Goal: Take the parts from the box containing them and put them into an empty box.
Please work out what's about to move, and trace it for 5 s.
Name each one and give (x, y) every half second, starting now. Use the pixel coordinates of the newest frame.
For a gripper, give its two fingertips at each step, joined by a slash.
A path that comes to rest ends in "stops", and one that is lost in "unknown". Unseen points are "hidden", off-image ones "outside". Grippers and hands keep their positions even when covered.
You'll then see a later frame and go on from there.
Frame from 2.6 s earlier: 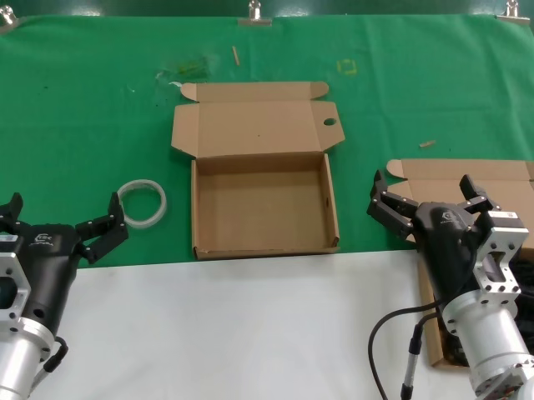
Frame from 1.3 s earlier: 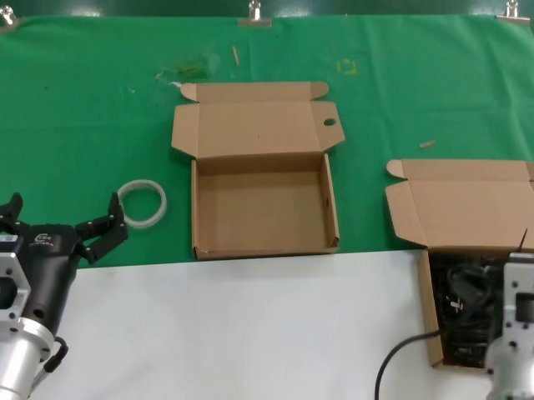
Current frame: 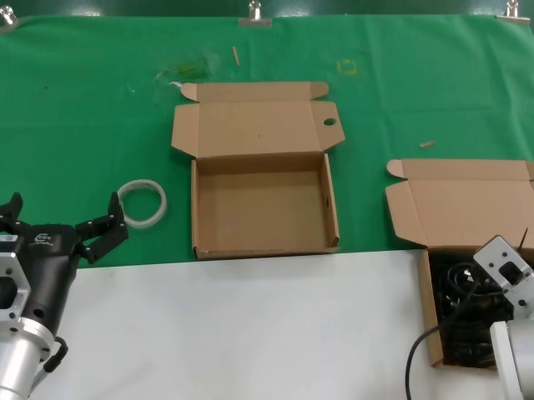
bundled black power cord: (489, 293) (489, 293) (494, 295) (506, 291) (520, 274) (476, 223) (286, 180) (220, 188) (239, 199) (247, 204) (245, 208)
robot's right gripper: (493, 298)/outside (492, 298)/outside (507, 295)/outside (526, 290)/outside outside (493, 226)/(503, 219) (278, 178)/(287, 170) (208, 196)/(217, 188) (247, 207)/(256, 200) (251, 208)/(261, 200) (247, 215)/(272, 196)

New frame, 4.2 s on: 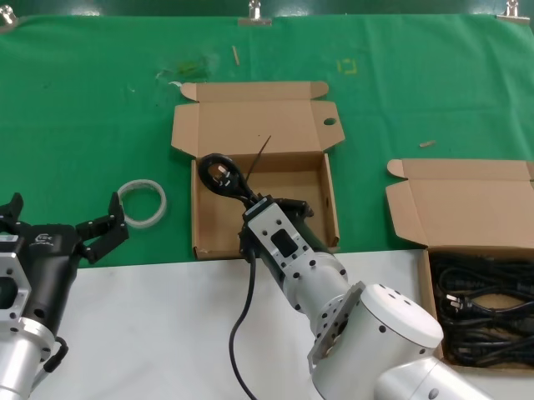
bundled black power cord: (248, 201) (246, 205) (245, 210) stops
robot's right gripper: (247, 208)/(256, 201) (250, 210)/(266, 199) (244, 219)/(277, 194) (242, 218)/(300, 181) (264, 193)/(338, 163) (297, 173)/(379, 155) (336, 164)/(420, 156) (376, 168)/(461, 166) (397, 175)/(482, 175) stops

